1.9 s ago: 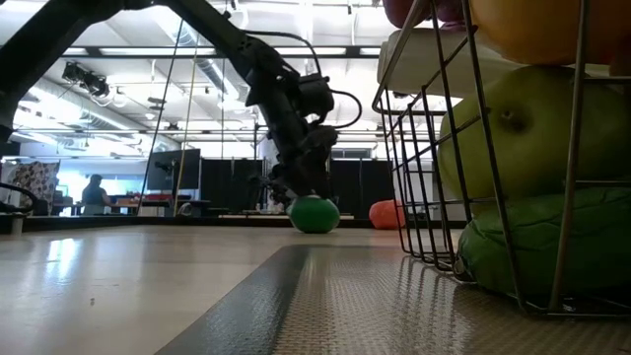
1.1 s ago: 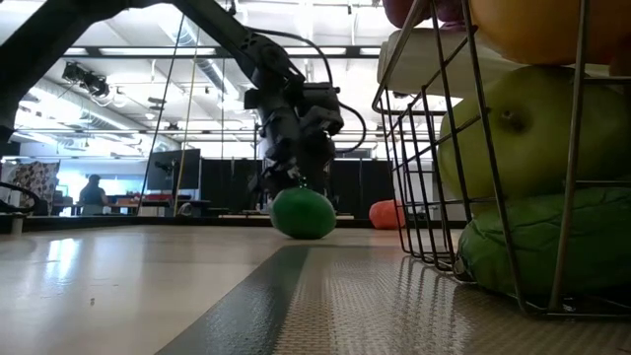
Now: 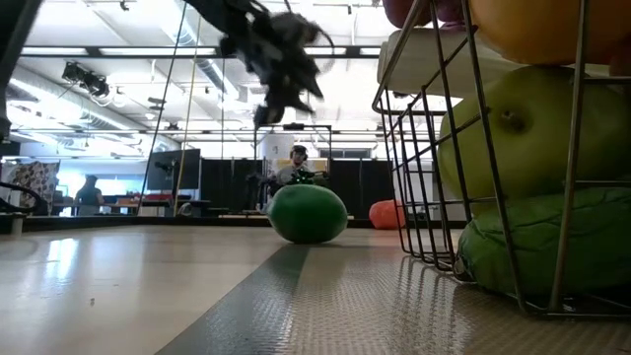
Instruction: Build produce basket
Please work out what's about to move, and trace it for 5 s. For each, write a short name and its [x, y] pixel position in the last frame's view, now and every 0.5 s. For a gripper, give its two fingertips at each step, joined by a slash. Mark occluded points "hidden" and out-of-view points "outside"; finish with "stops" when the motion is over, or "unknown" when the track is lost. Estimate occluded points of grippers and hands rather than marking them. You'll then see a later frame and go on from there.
green lime: [308, 214] [308, 214] [308, 214] [310, 214] [321, 214] hidden hidden hidden hidden hidden hidden
robot's left gripper: [316, 115]/[324, 100] [285, 30]/[288, 17] [254, 13]/outside [247, 18]/[249, 4] [245, 20]/[246, 6] [245, 21]/[246, 7] [255, 24]/[260, 11] [290, 21]/[297, 7] outside outside outside
robot's right gripper: outside/[420, 26] [335, 63]/[367, 95] [298, 131]/[328, 155] [289, 178]/[321, 193] [293, 215]/[327, 223] [332, 205]/[359, 215] [364, 63]/[392, 95] outside outside outside outside

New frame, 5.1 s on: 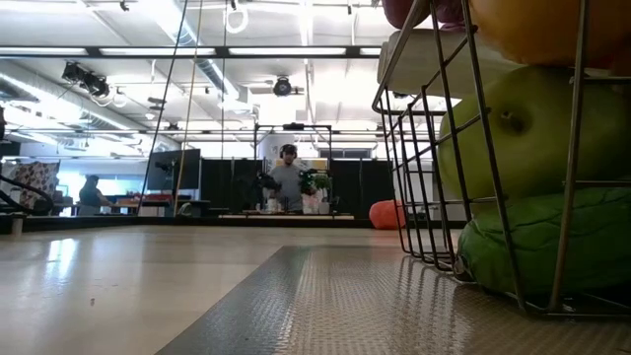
robot's left gripper: outside [316, 38]/[324, 24] [263, 91]/[272, 83] [246, 112]/[272, 95] [244, 113]/[271, 98] [267, 124]/[294, 107] [325, 148]/[349, 123] [335, 165]/[358, 136] [337, 161]/[357, 128] [339, 159]/[358, 124] [340, 159]/[359, 123]
robot's right gripper: outside/[476, 8] [392, 52]/[433, 68] [382, 96]/[421, 106] [374, 134]/[407, 142] [377, 152]/[411, 159] [388, 155]/[421, 158] [400, 172]/[431, 175] [386, 178]/[416, 183] [382, 195]/[415, 201] [384, 200]/[417, 205] [380, 209]/[414, 214]

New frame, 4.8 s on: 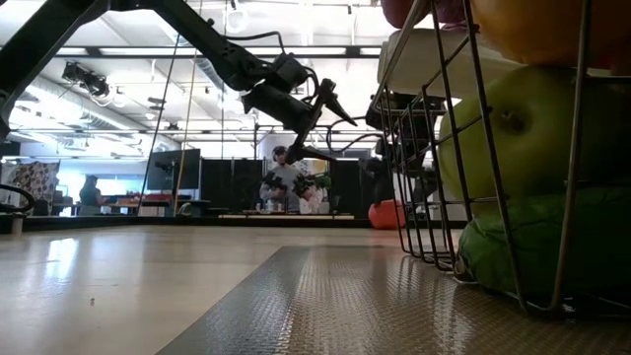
red-orange fruit: [388, 214] [388, 214] [386, 214] [383, 191] [381, 177] hidden hidden hidden hidden hidden hidden
robot's left gripper: [340, 159]/[358, 124] [341, 158]/[360, 122] [342, 158]/[361, 122] [344, 157]/[362, 119] [345, 153]/[362, 114] [352, 140]/[364, 94] [361, 79]/[363, 25] [359, 10]/outside outside outside outside
robot's right gripper: [381, 208]/[415, 212] [380, 209]/[414, 214] [385, 210]/[409, 214] [380, 199]/[400, 205] [399, 145]/[419, 155] [431, 38]/[452, 62] outside outside outside outside outside

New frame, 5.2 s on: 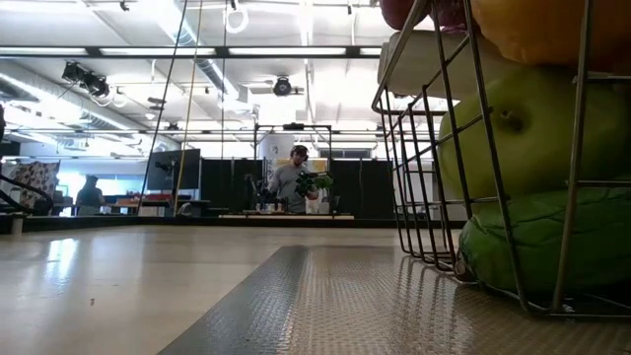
robot's left gripper: outside outside outside outside outside outside outside outside [155, 41]/[155, 40] [156, 45]/[155, 44] [157, 46]/[154, 42]
robot's right gripper: outside outside outside outside outside outside outside outside/[487, 10] outside/[469, 22] outside/[463, 2] [478, 28]/[478, 29]

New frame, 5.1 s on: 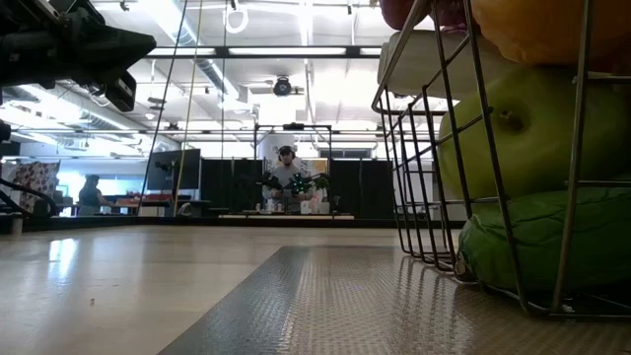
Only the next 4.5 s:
robot's right gripper: [482, 49]/[482, 50] [491, 93]/[491, 93] [494, 97]/[494, 98] [496, 103]/[496, 104] stops

